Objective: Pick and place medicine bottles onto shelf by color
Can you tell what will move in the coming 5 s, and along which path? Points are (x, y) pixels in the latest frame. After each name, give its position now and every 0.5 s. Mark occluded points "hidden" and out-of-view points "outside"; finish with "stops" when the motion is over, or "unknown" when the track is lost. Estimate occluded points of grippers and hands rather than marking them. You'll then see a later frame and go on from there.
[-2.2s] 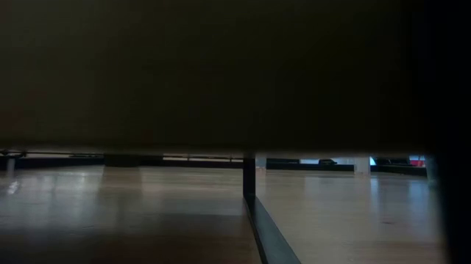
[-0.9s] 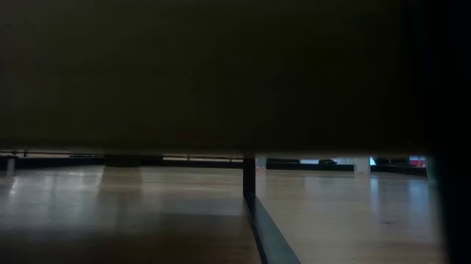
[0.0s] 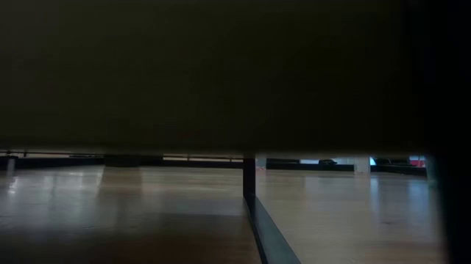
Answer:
translucent green medicine bottle: (436, 164) (436, 164) (436, 164) (436, 164) (436, 164) (436, 164) (436, 164) (427, 160) (404, 152) (390, 147) hidden

